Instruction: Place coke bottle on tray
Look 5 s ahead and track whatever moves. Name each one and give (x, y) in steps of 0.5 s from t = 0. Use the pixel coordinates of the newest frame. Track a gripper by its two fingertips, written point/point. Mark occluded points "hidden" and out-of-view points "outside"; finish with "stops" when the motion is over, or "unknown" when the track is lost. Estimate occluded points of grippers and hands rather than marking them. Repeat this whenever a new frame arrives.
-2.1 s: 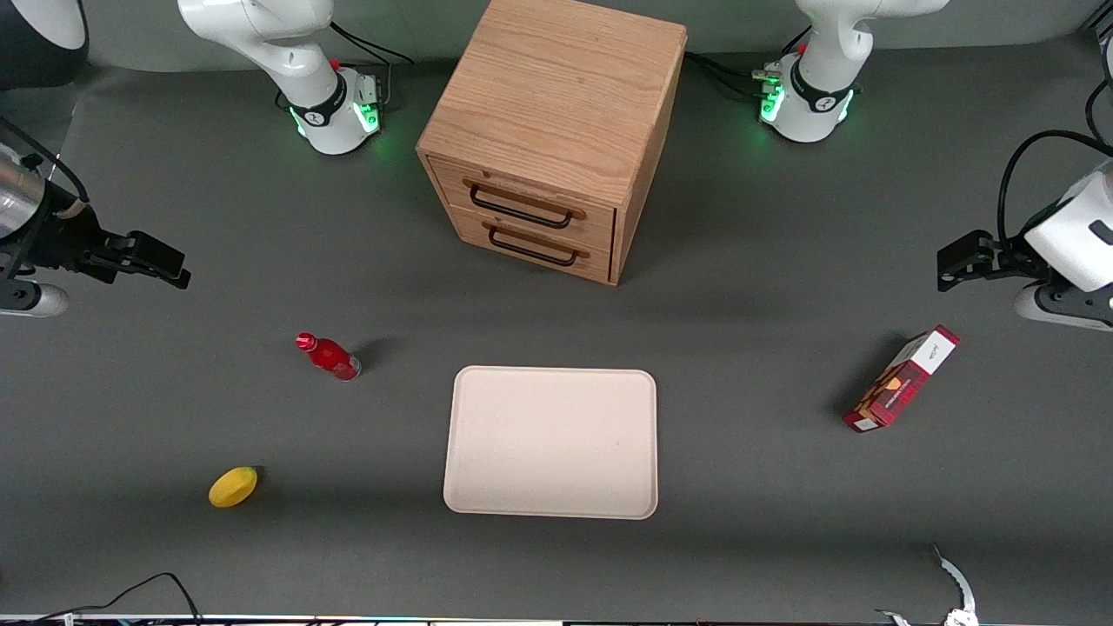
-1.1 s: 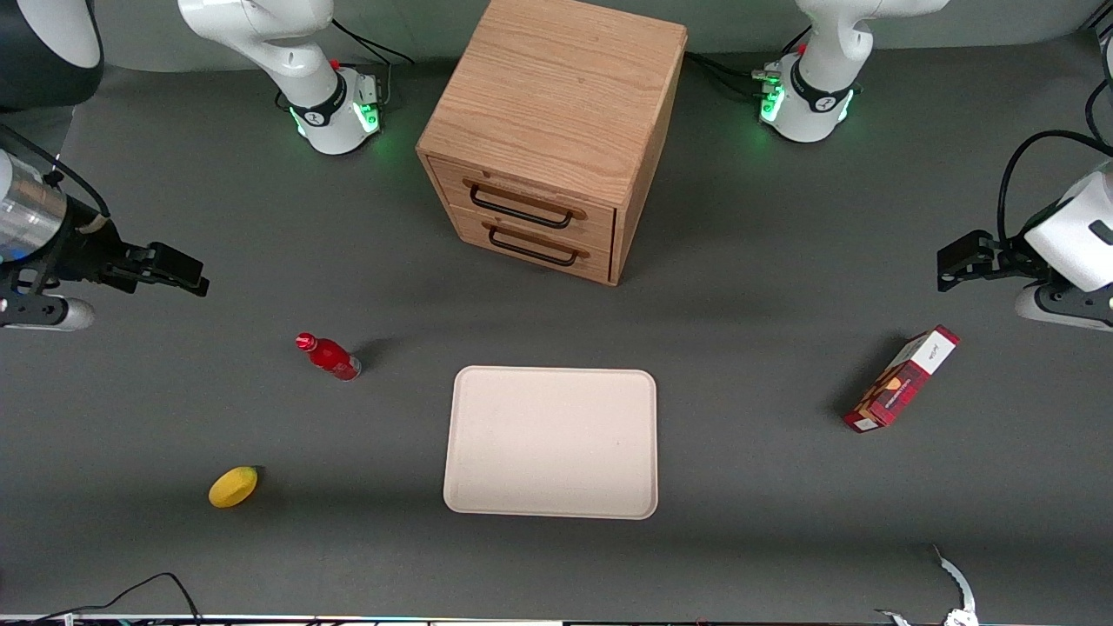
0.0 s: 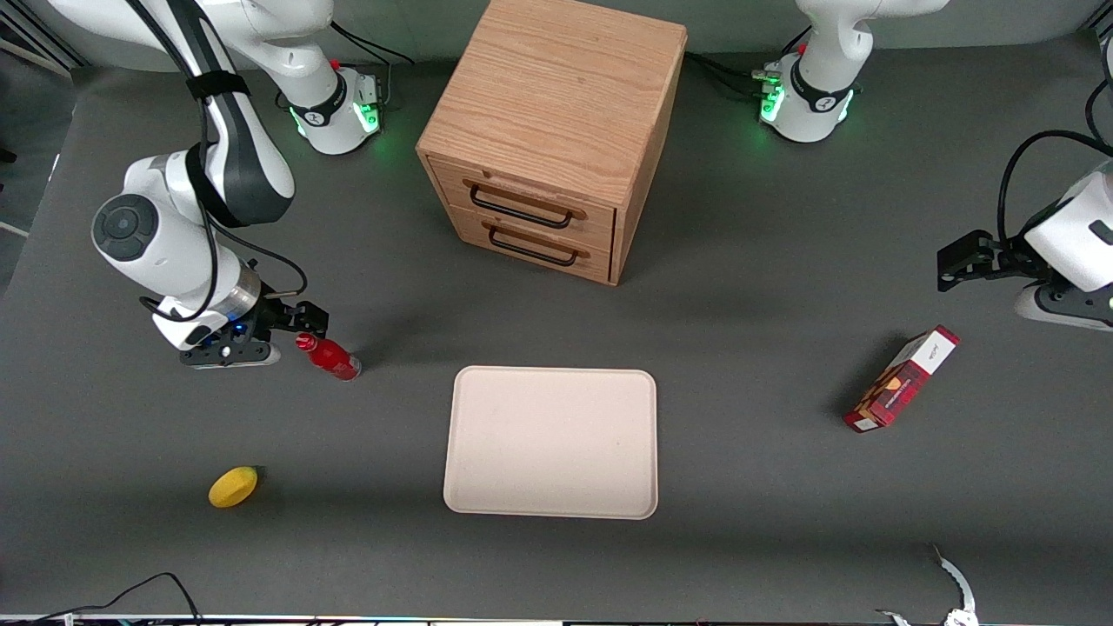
gripper: (271, 338)/(322, 335) (277, 336)/(326, 332) (284, 339)/(328, 334) (301, 340)/(317, 339) (309, 341)/(309, 340) (302, 341)/(317, 340) (277, 344)/(324, 339) (255, 354)/(309, 348) (267, 349)/(318, 340) (278, 348)/(326, 339) (285, 347)/(322, 340)

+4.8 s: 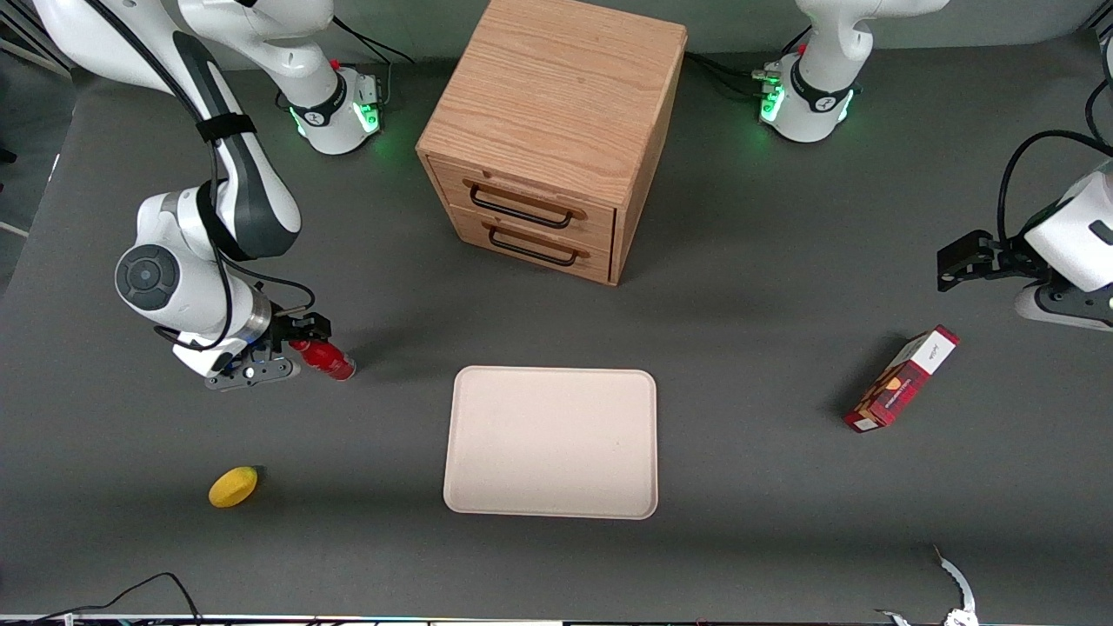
red coke bottle: (325, 356) (325, 356) (320, 355) (258, 333) (227, 323) (307, 352) (400, 394) (440, 434) (463, 459) stops
gripper: (281, 347)/(325, 339) (291, 347)/(316, 342) (294, 346)/(311, 343) (228, 334)/(249, 330) (158, 292)/(183, 288) (271, 335)/(293, 332) (393, 377)/(413, 375) (424, 430)/(443, 428) (440, 441)/(458, 439) stops

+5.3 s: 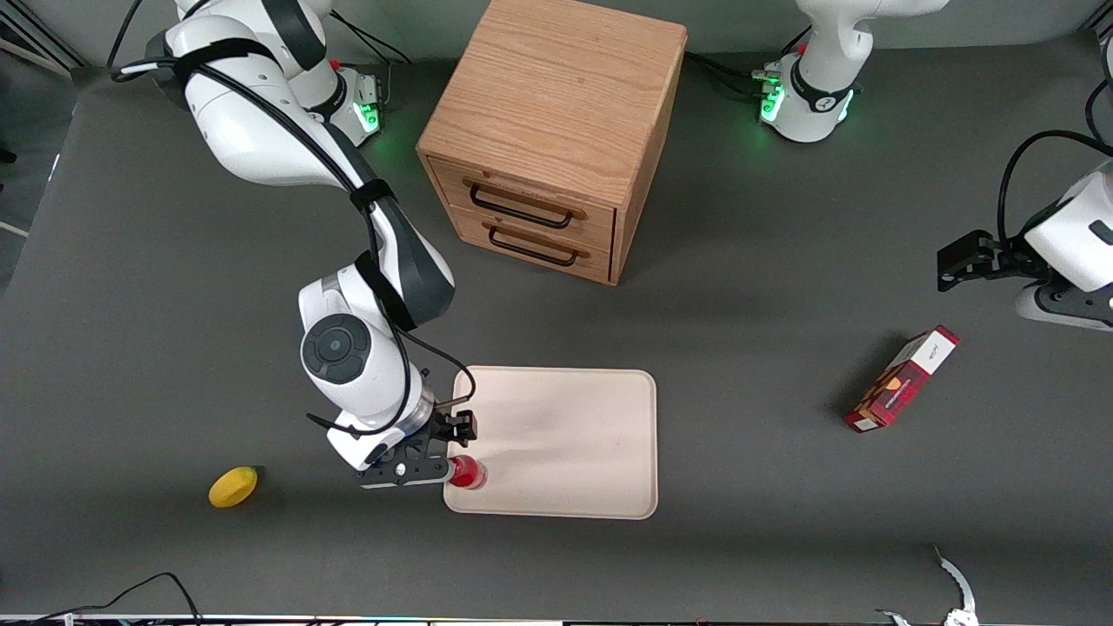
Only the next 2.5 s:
gripper: (425, 445)/(465, 442) (416, 447)/(471, 442) (370, 434)/(428, 428) (281, 360)/(344, 357) (184, 319)/(250, 315) (139, 310)/(206, 306)

